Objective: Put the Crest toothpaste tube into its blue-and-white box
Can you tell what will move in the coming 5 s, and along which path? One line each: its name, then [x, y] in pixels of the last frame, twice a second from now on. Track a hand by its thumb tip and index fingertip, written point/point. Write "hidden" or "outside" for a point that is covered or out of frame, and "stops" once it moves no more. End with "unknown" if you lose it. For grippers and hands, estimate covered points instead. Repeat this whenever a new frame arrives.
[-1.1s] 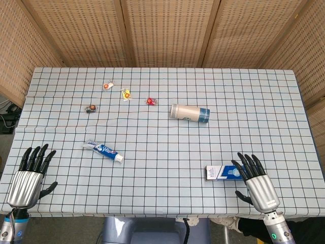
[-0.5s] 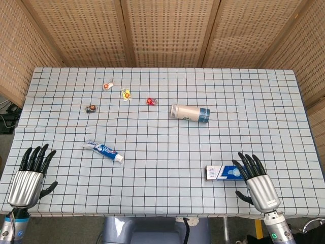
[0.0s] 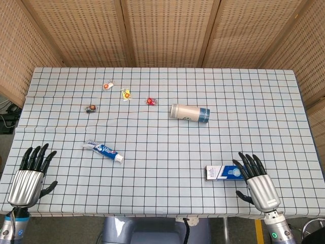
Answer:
Crest toothpaste tube: [103, 151] [103, 151] [103, 151] [103, 151] [103, 151] [103, 154] [106, 148] [104, 141] [101, 140] stops
blue-and-white toothpaste box: [231, 173] [231, 173] [231, 173] [231, 173] [231, 173] [231, 173] [231, 173] [231, 173] [231, 173] [230, 171] [222, 166]
left robot hand: [56, 182]/[55, 151] [64, 165]/[66, 143] [77, 156]/[81, 138] [90, 153]/[95, 137] [96, 153]/[101, 139] [97, 155]/[101, 144] [98, 150]/[101, 141] [94, 144]/[96, 135] [91, 143]/[93, 134] stops
right robot hand: [237, 191]/[233, 160] [237, 191]/[233, 160] [238, 189]/[235, 158] [240, 188]/[237, 157] [242, 187]/[239, 156] [242, 187]/[240, 156] [240, 185]/[238, 155] [237, 182]/[234, 153] [239, 182]/[235, 156] [236, 179]/[236, 160] [228, 174]/[231, 159]

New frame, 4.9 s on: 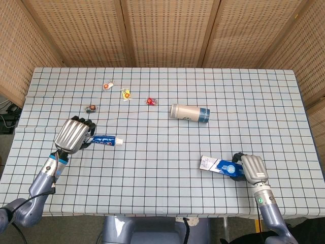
Crest toothpaste tube: [101, 140] [103, 135] [117, 125] [135, 124] [140, 124] [147, 125] [156, 127] hidden [193, 109] hidden hidden
blue-and-white toothpaste box: [225, 168] [209, 158] [196, 142] [192, 134] [190, 137] [187, 138] [186, 134] [193, 125] [204, 122] [211, 131] [216, 149]
left robot hand: [90, 143]/[92, 134] [92, 138]/[94, 129] [105, 128]/[108, 118] [123, 126]/[126, 117] [129, 126]/[131, 117] [136, 127]/[138, 118] [147, 123]/[157, 108] [162, 114]/[175, 99] [158, 106]/[175, 84] [129, 118]/[141, 96] [106, 134]/[115, 113]
right robot hand: [231, 176]/[234, 161] [215, 167]/[218, 151] [202, 151]/[206, 135] [200, 144]/[203, 128] [197, 146]/[201, 130] [194, 148]/[198, 131] [192, 145]/[197, 128] [196, 136]/[203, 120] [207, 133]/[215, 118] [213, 142]/[221, 127] [218, 158]/[223, 143]

